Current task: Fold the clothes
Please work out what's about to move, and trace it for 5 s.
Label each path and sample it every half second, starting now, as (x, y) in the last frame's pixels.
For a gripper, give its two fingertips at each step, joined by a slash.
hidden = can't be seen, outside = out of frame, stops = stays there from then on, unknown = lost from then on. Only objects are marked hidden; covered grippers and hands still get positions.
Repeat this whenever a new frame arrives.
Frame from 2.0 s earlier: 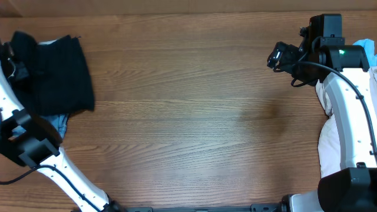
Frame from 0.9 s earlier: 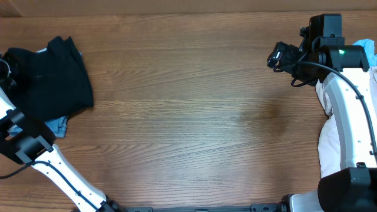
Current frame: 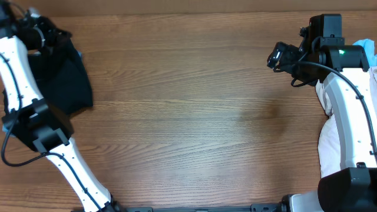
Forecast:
robot's left gripper: (71, 33)/(71, 33) (47, 56)/(47, 56) (44, 54)/(45, 54) (56, 57)/(56, 56) (38, 46)/(38, 46) (17, 68)/(17, 68) (25, 55)/(26, 54) (37, 38)/(59, 16) stops
robot's right gripper: (268, 61)/(296, 72) (268, 61)/(296, 72) (268, 61)/(296, 72) (268, 61)/(296, 72) (268, 61)/(296, 72) (268, 61)/(296, 72) (268, 61)/(296, 72) (268, 61)/(296, 72) (269, 59)/(298, 70) (330, 160)/(370, 149) (294, 137)/(327, 131)

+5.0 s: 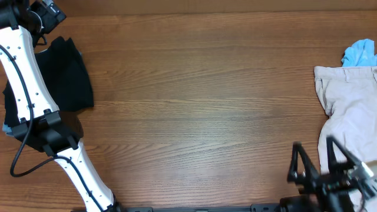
robot's left gripper: (37, 38)/(59, 16) (37, 38)/(59, 16) (37, 38)/(59, 16) (37, 38)/(59, 16) (26, 19)/outside (52, 35)/(98, 22) (96, 100)/(128, 93) (107, 122)/(134, 116) (107, 125)/(137, 124) (108, 123)/(140, 127) (108, 123)/(140, 127)
robot's right gripper: (295, 144)/(328, 138) (284, 114)/(314, 110) (276, 114)/(304, 114) (271, 118)/(297, 119) stops

